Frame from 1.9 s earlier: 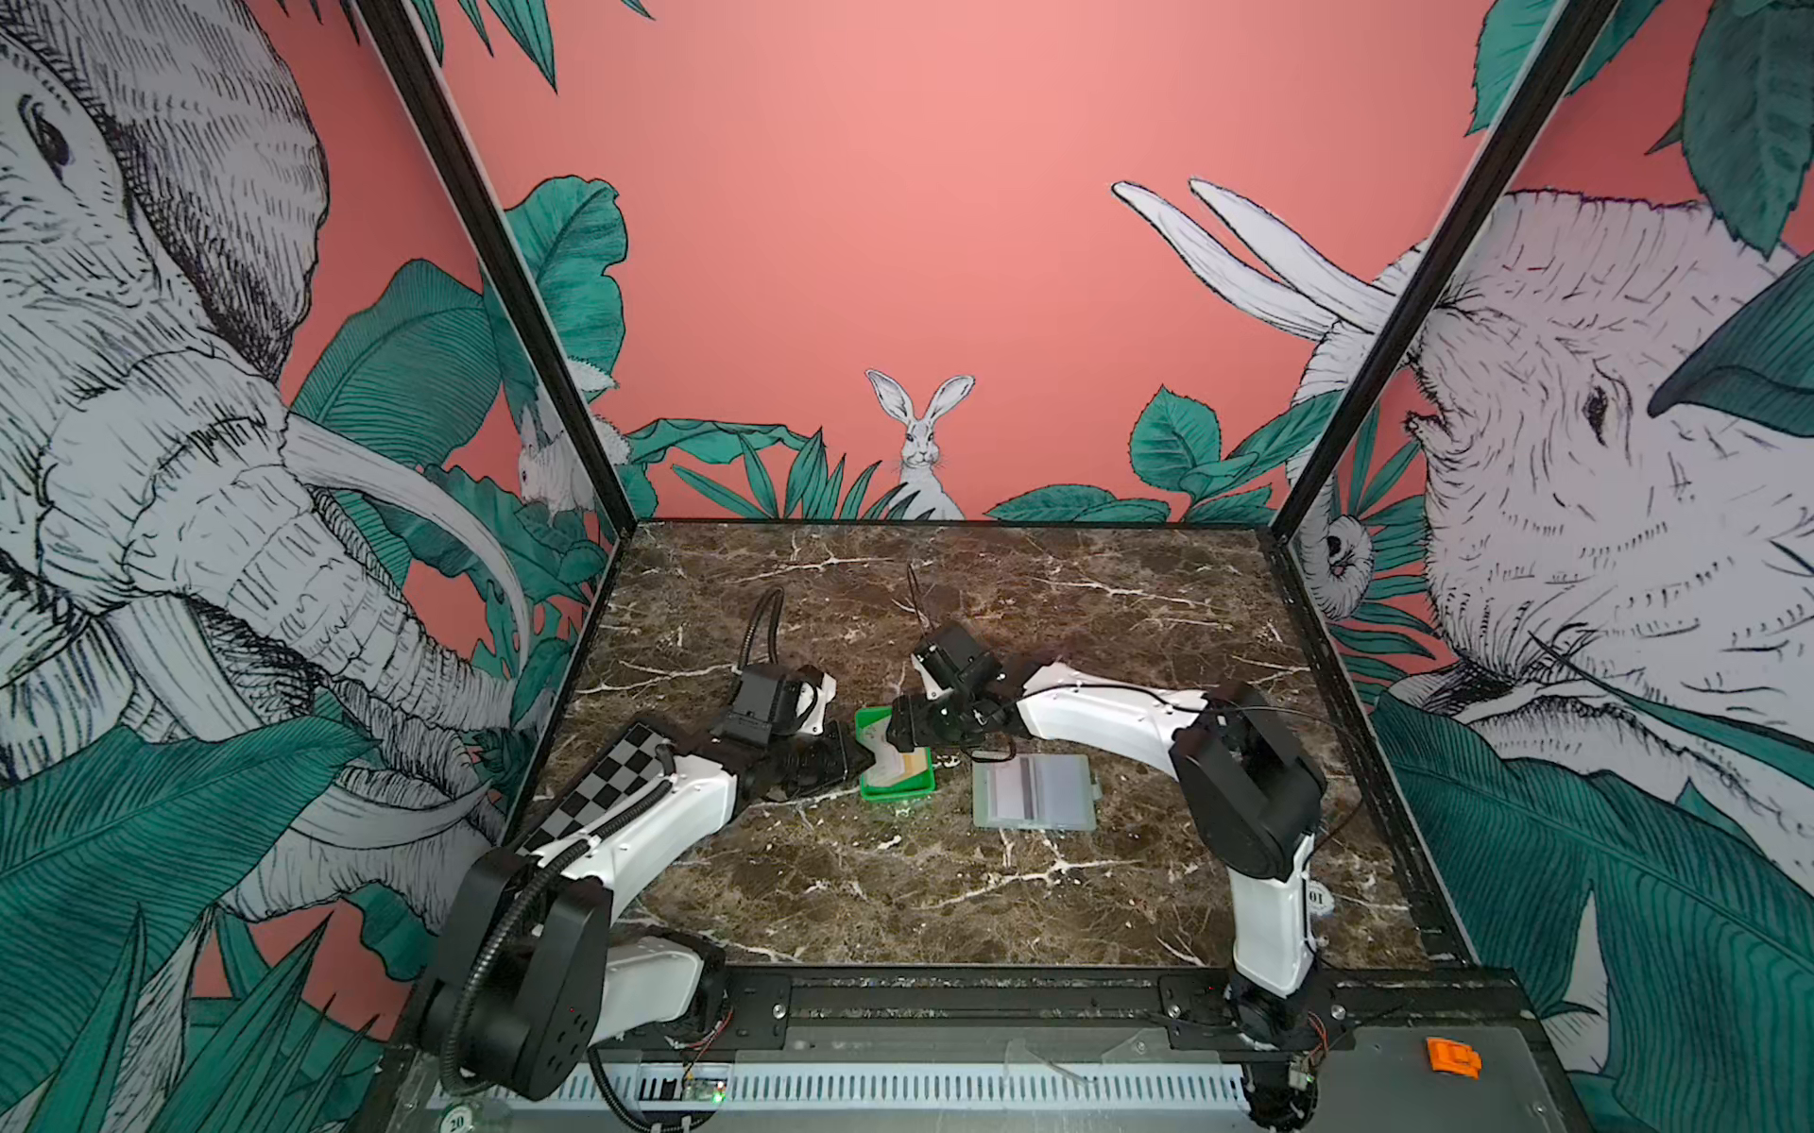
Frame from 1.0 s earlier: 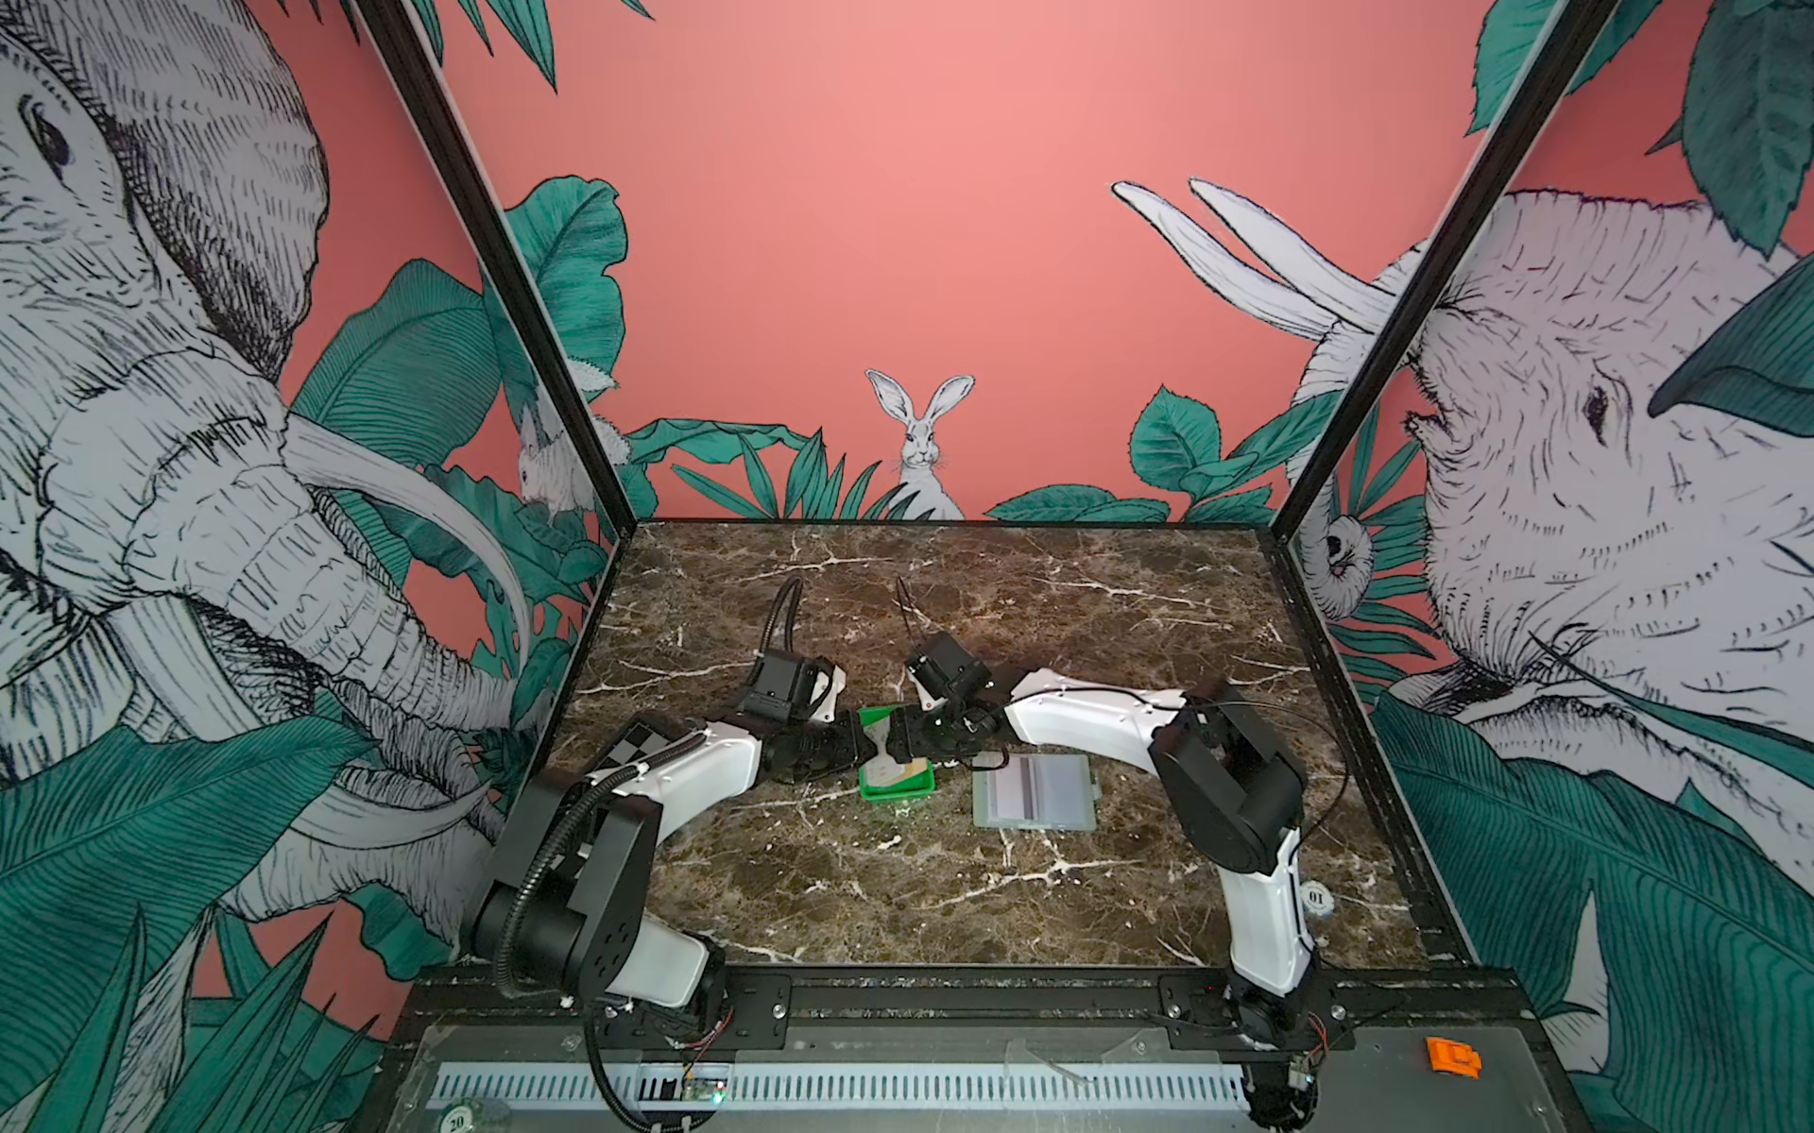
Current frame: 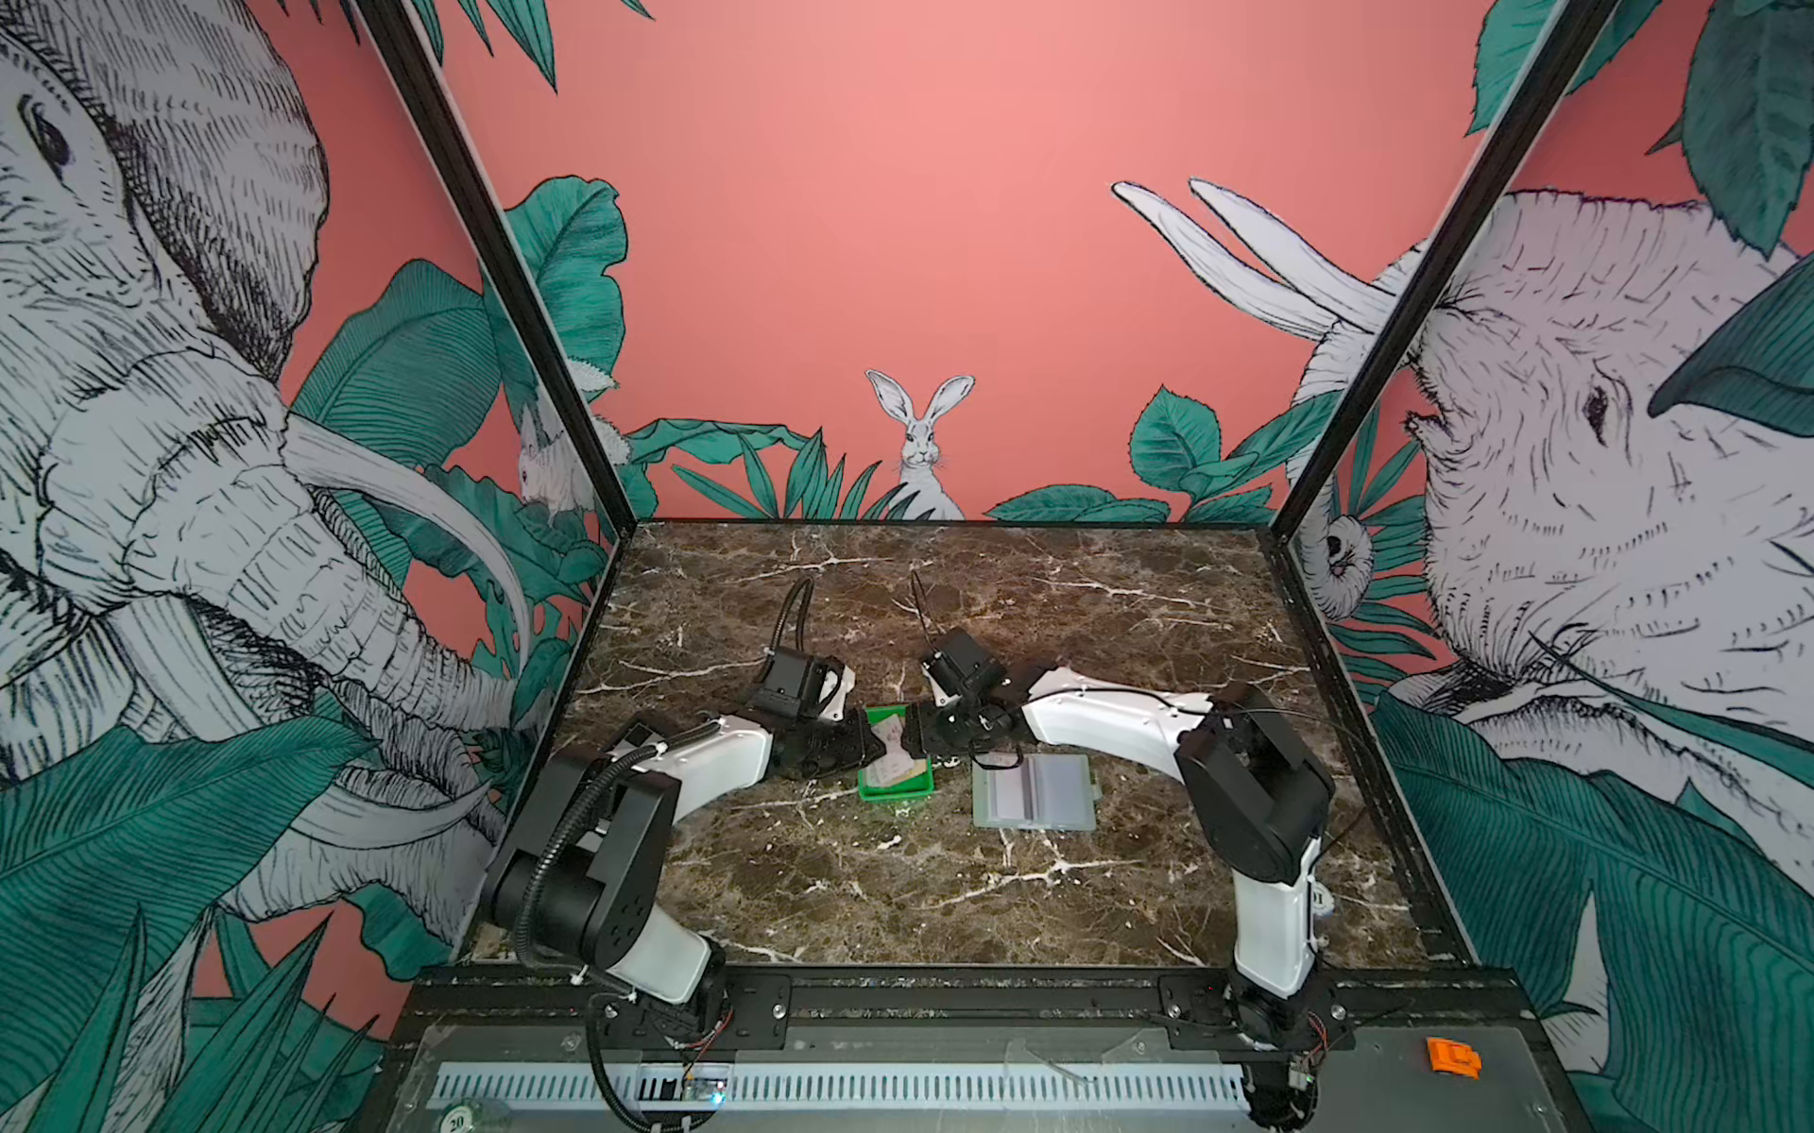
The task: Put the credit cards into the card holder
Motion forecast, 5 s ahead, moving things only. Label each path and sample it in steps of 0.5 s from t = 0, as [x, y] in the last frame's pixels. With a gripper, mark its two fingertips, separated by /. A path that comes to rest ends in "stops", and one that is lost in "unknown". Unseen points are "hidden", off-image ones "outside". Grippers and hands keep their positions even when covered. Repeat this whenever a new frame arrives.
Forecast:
robot's right gripper: [899, 739]/[935, 740] [910, 732]/[937, 734] [905, 738]/[915, 738] [900, 741]/[906, 742] [898, 742]/[900, 742] [896, 743]/[897, 743] [884, 747]/[884, 747] [869, 751]/[873, 751] [858, 751]/[865, 750] [862, 760]/[872, 760] [866, 757]/[878, 757]

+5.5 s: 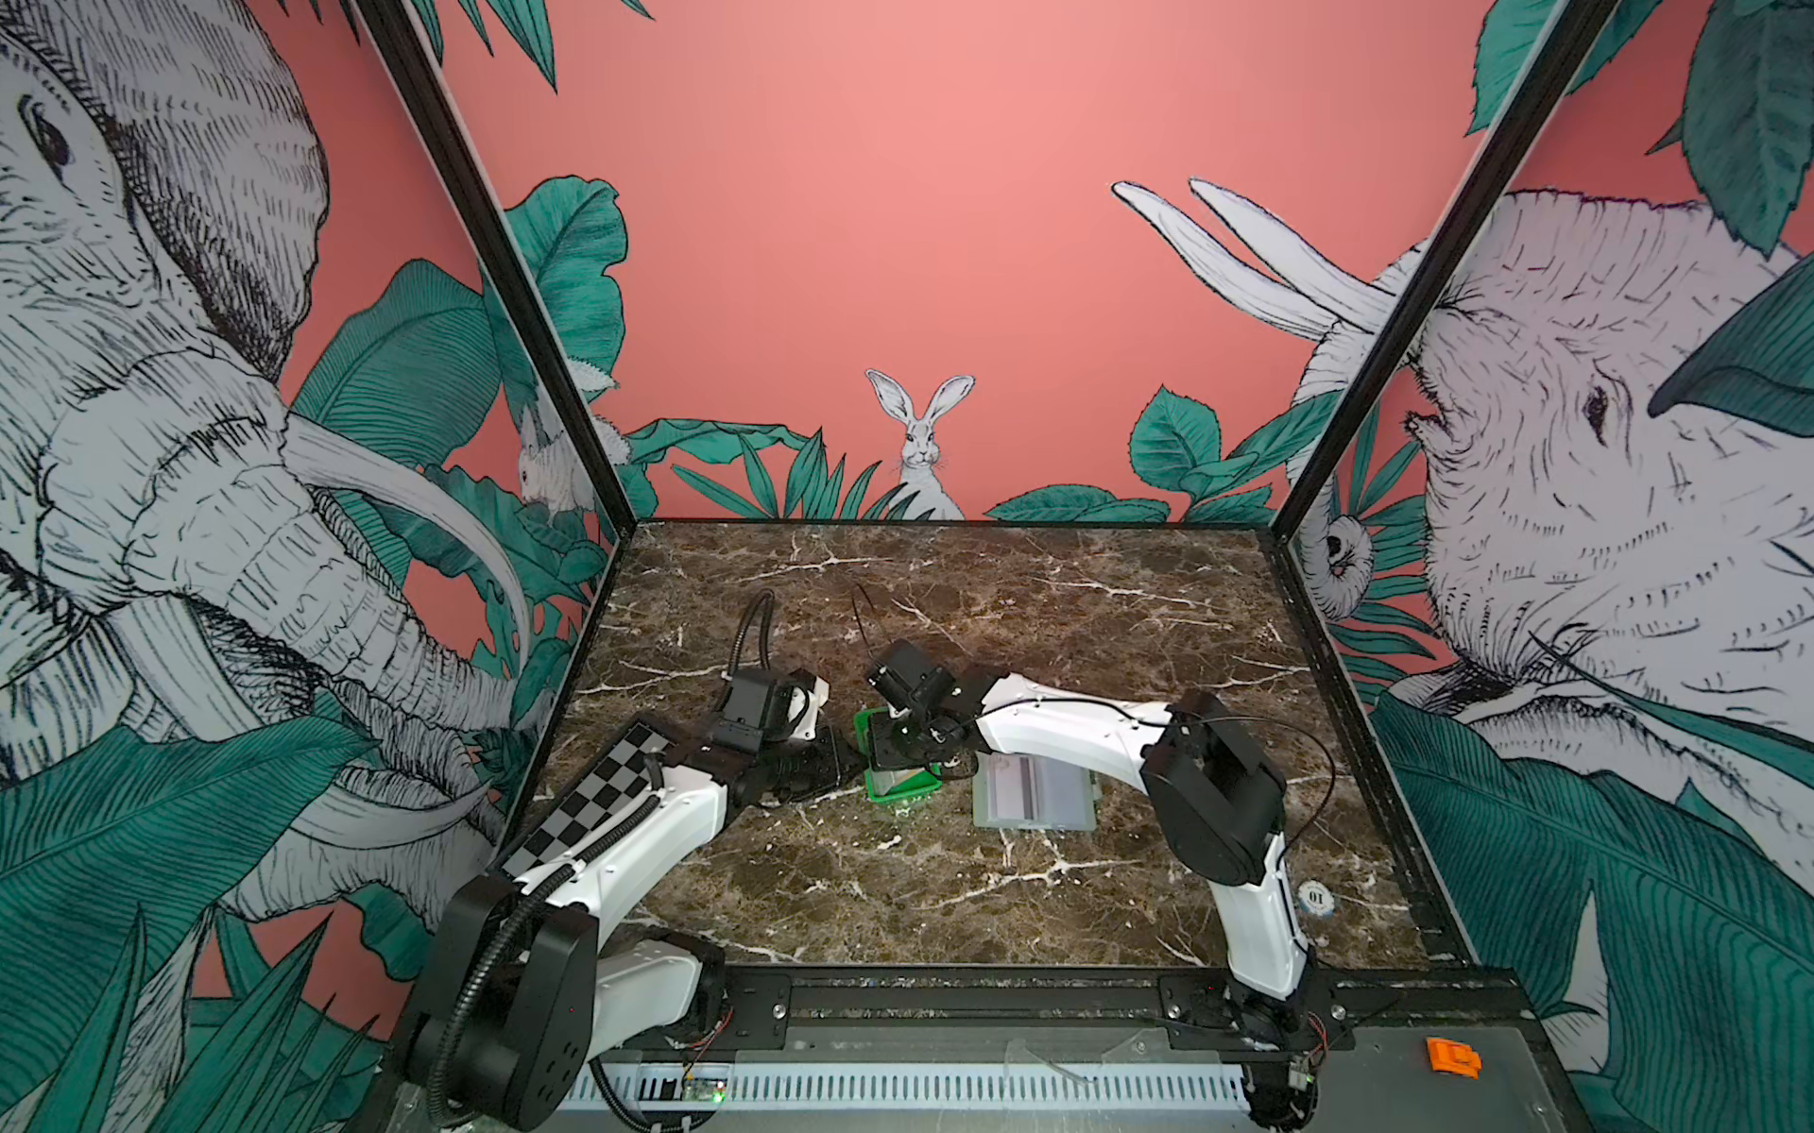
robot's left gripper: [860, 766]/[866, 763] [862, 765]/[869, 762] [868, 764]/[875, 761] [894, 748]/[900, 746] stops
robot's right gripper: [874, 753]/[874, 753] [896, 728]/[923, 729] [900, 725]/[943, 720] [903, 745]/[945, 737] [904, 745]/[942, 738] [907, 730]/[944, 726] [916, 740]/[953, 736] [911, 727]/[949, 725] [913, 723]/[951, 722] [917, 717]/[956, 717] [922, 722]/[933, 725]

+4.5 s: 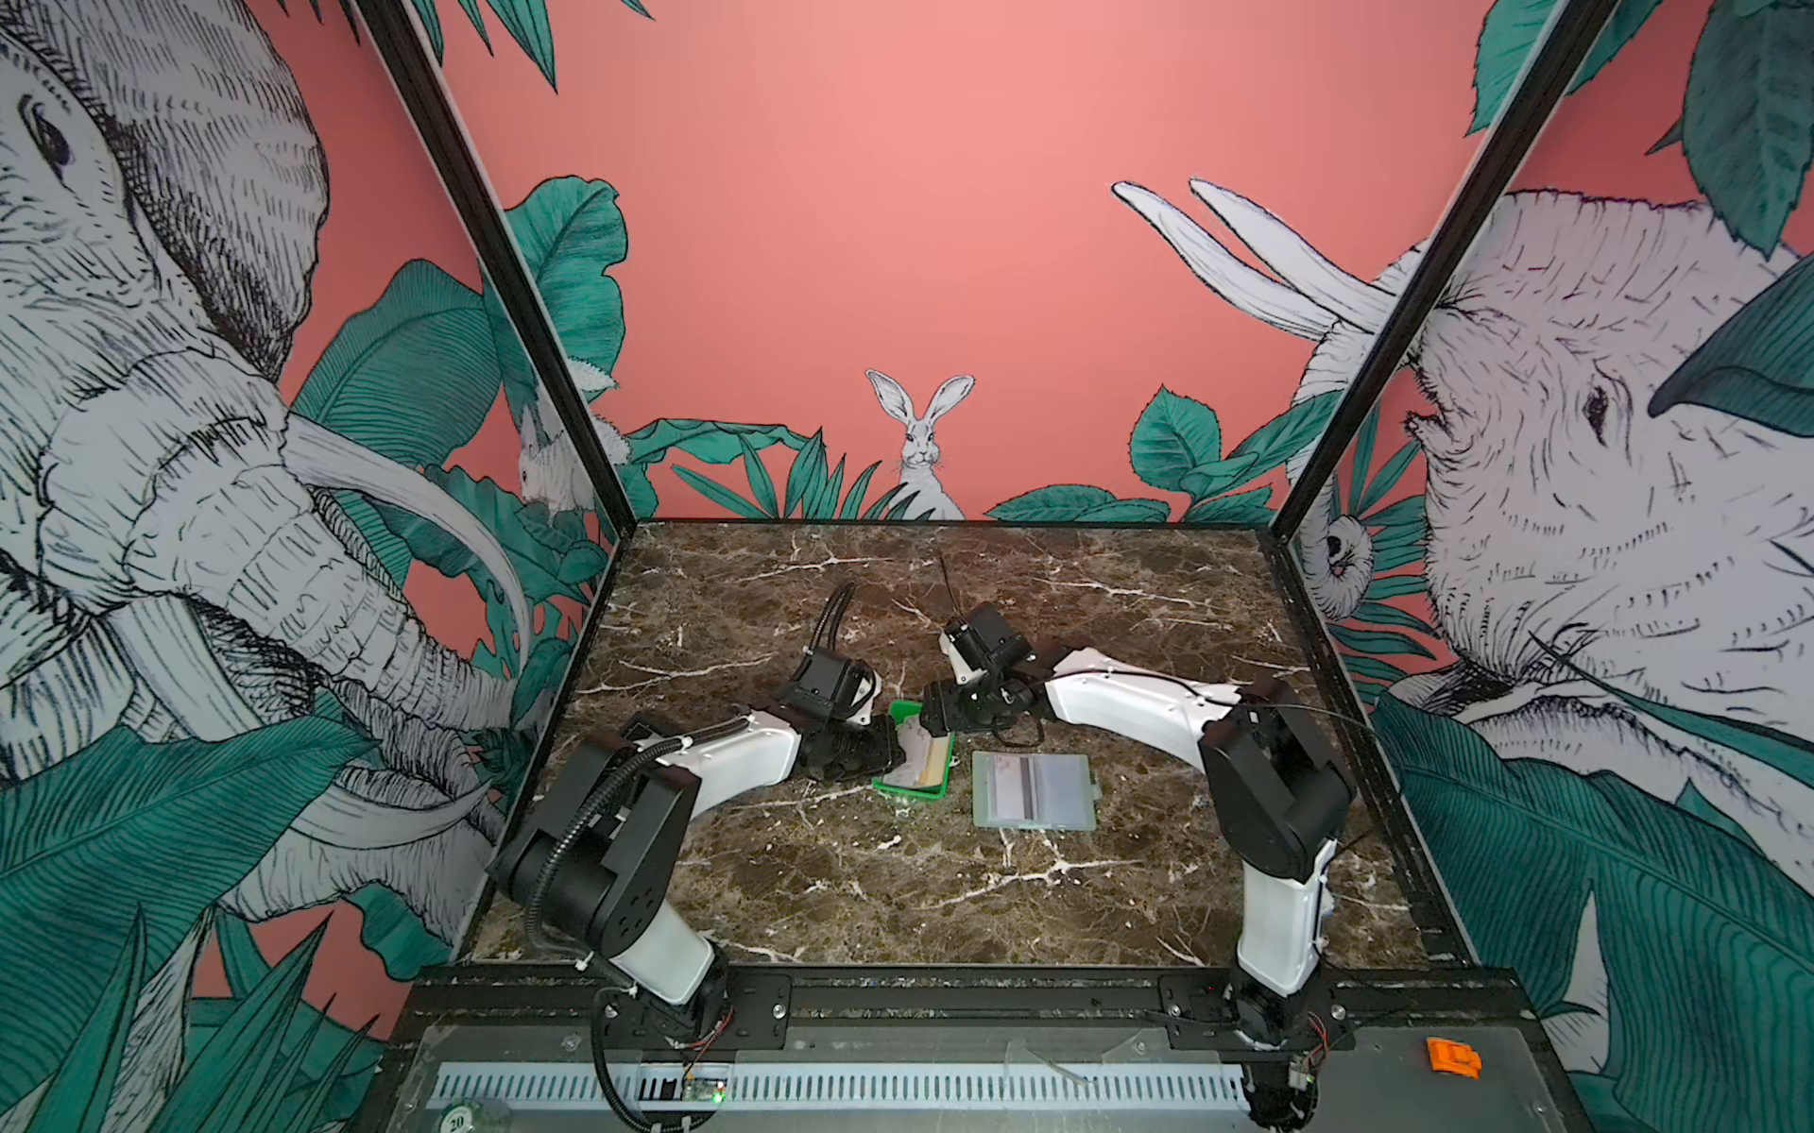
pale pink credit card: [910, 751] [910, 751] [910, 751] [911, 749] [923, 745] [950, 738] [994, 748] [1019, 752] [1033, 753] [1028, 755] [1020, 760]
robot's left gripper: [899, 761]/[905, 759] [901, 760]/[907, 759] [903, 759]/[909, 757] [905, 759]/[911, 757] [904, 753]/[910, 751] [907, 757]/[913, 755] [948, 758]/[953, 756] [994, 760]/[1000, 758] [1016, 754]/[1020, 753] stops
robot's right gripper: [917, 717]/[956, 717] [922, 722]/[933, 725] [916, 730]/[923, 733] [915, 732]/[918, 733] [921, 728]/[921, 728] [951, 724]/[951, 724] [999, 744]/[999, 744] [1046, 746]/[1046, 746] [1054, 752]/[1054, 752] [1052, 756]/[1053, 756] [1079, 771]/[1085, 773]

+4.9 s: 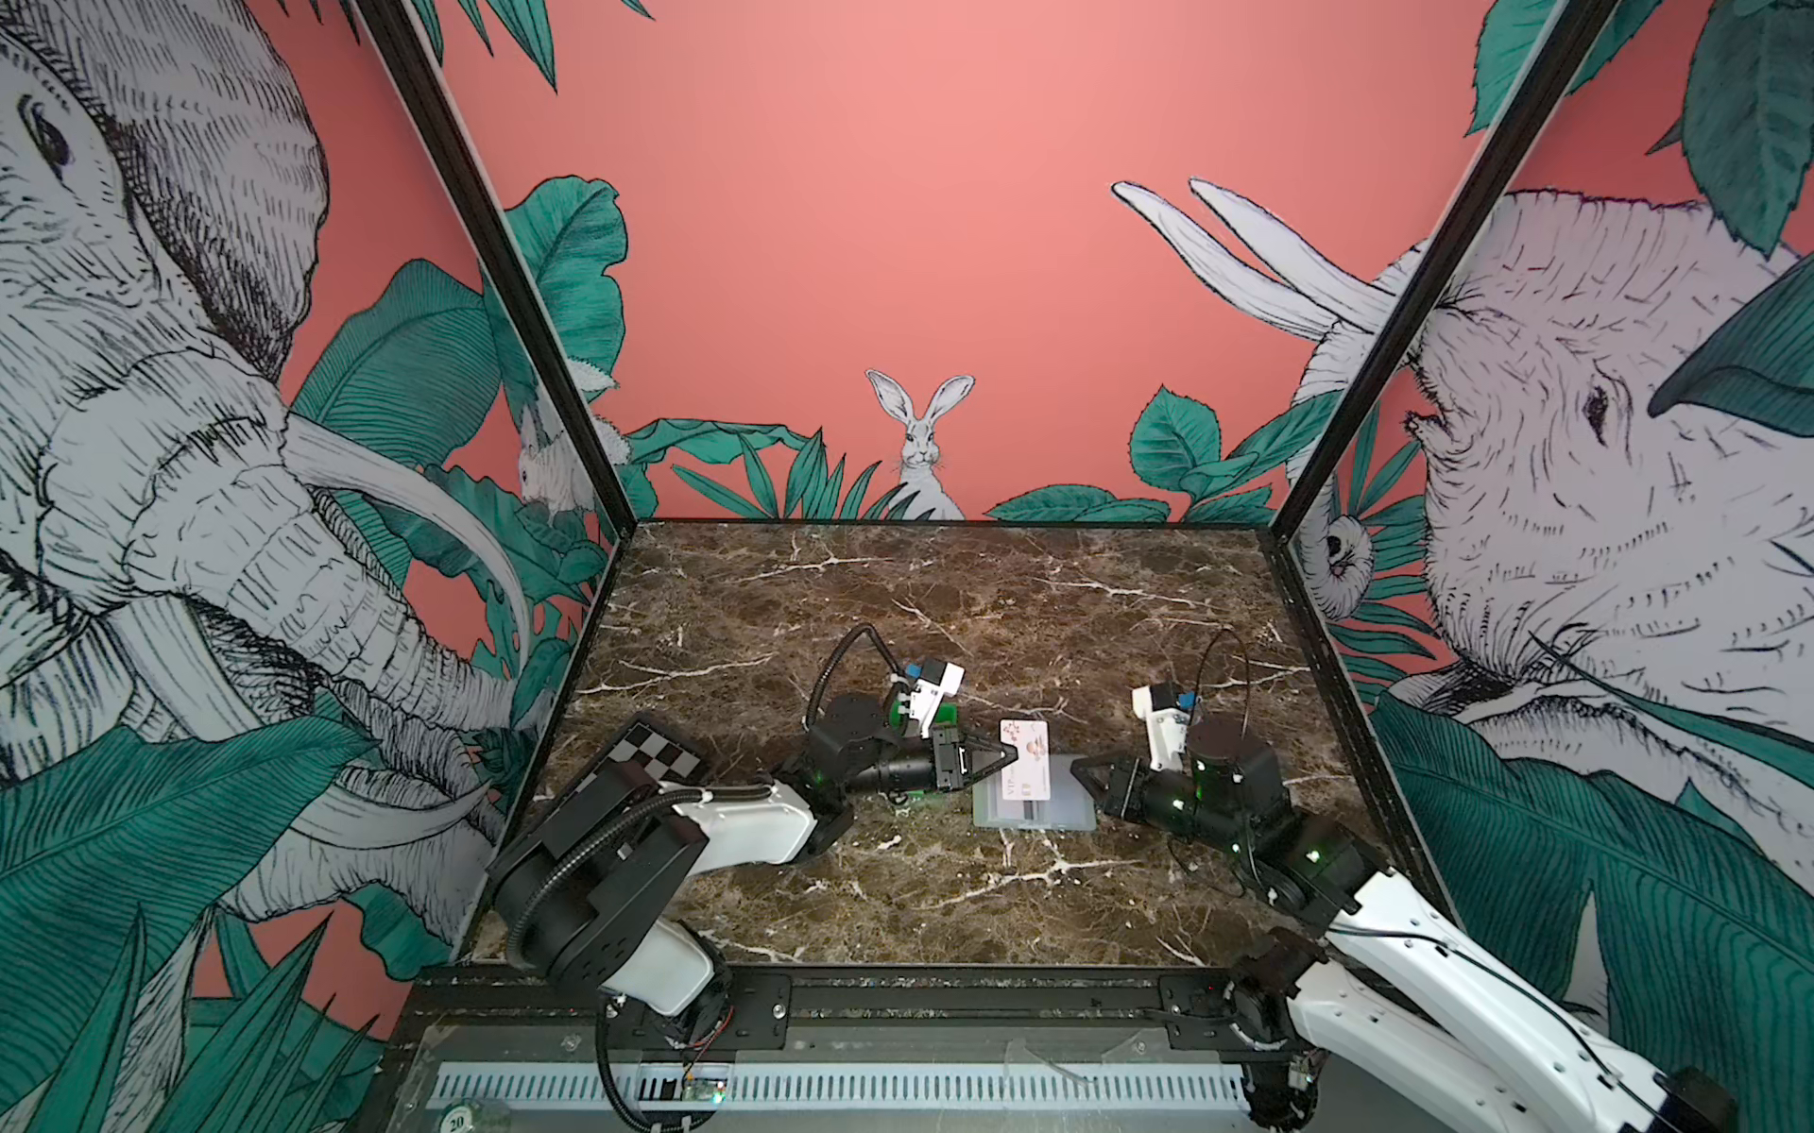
robot's right gripper: [1071, 768]/[1075, 770] [1092, 801]/[1101, 803] [1093, 823]/[1102, 825] stops

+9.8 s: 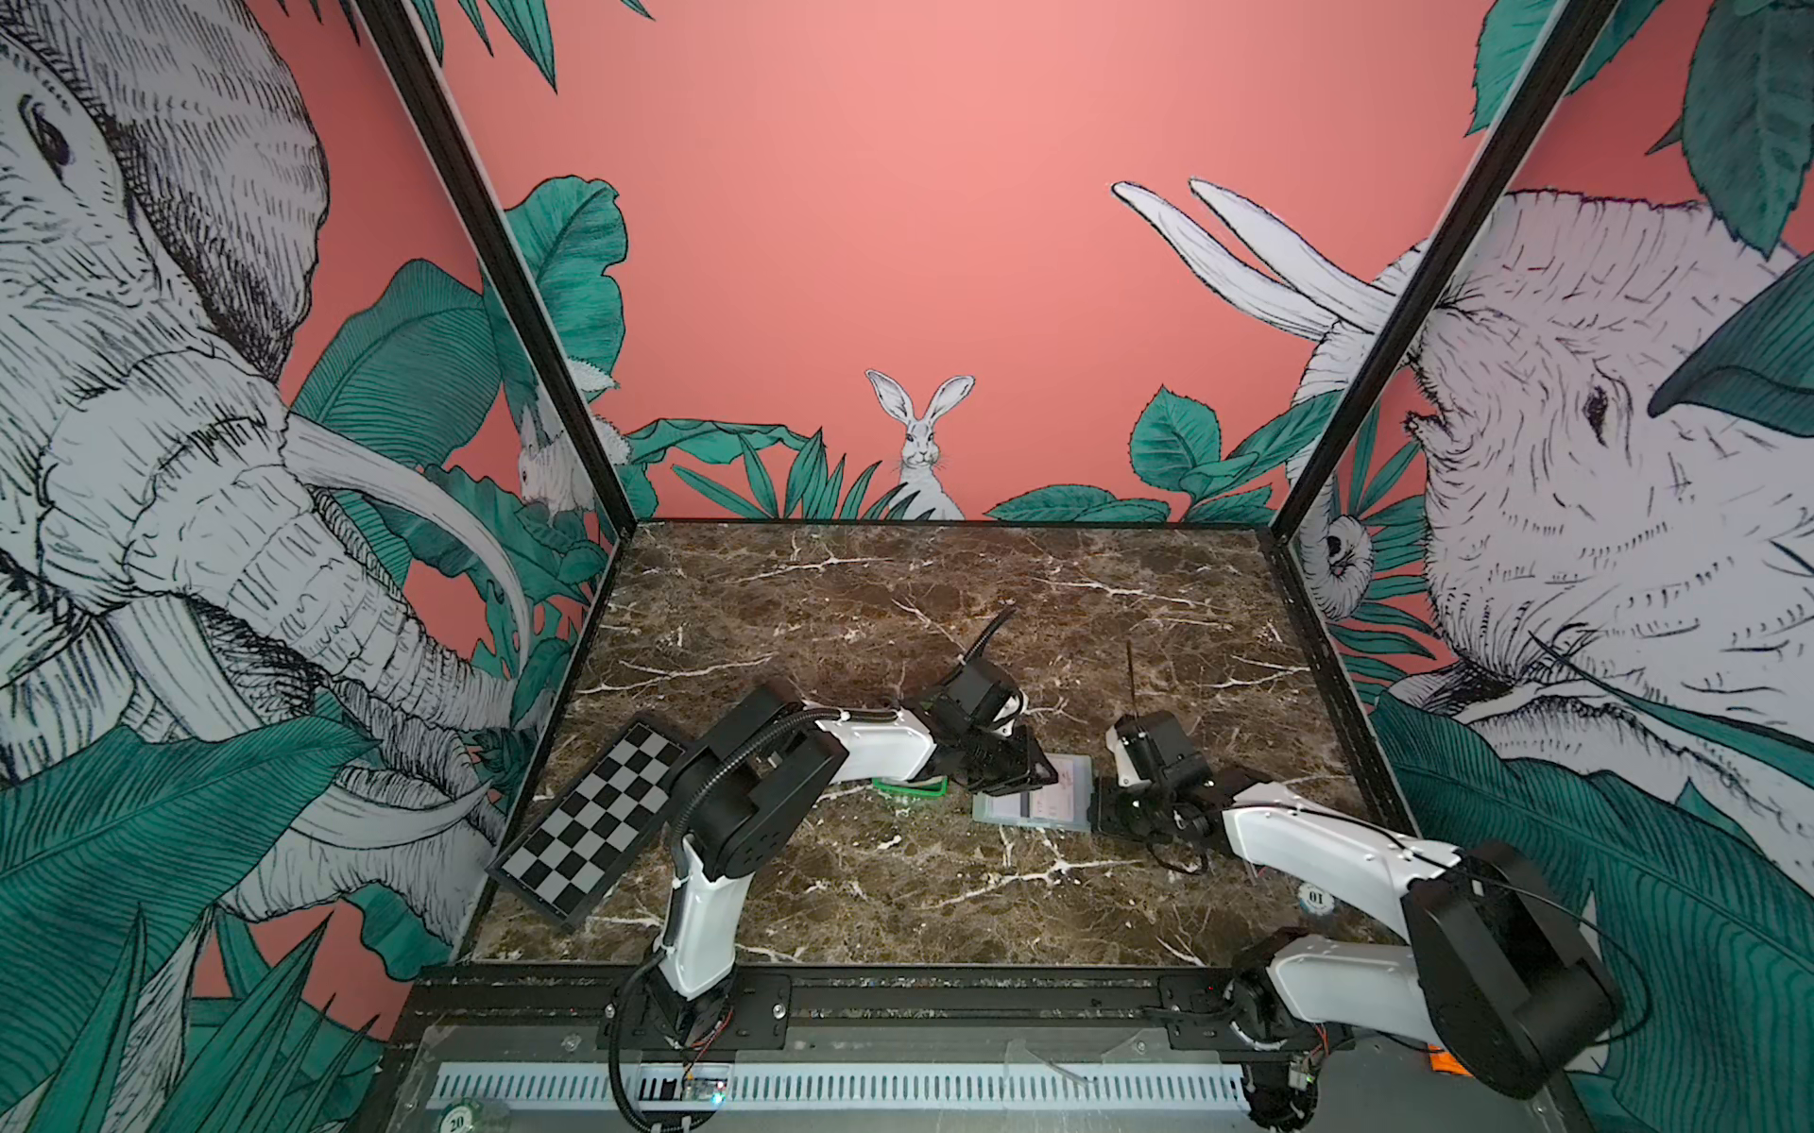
robot's left gripper: [1044, 784]/[1058, 780] [1028, 787]/[1043, 784] [1045, 784]/[1059, 781] [1034, 788]/[1051, 785] [988, 798]/[1009, 796] [952, 787]/[975, 785] [946, 783]/[967, 780] [957, 798]/[984, 792] [969, 797]/[996, 790] stops
robot's right gripper: [1082, 815]/[1086, 817] [1082, 815]/[1086, 817] [1082, 815]/[1086, 817] [1086, 819]/[1091, 820] [1088, 810]/[1093, 812] [1091, 819]/[1097, 820] [1090, 818]/[1097, 820] [1088, 822]/[1097, 824] [1085, 822]/[1093, 824] [1059, 795]/[1068, 796] [1035, 779]/[1071, 778]

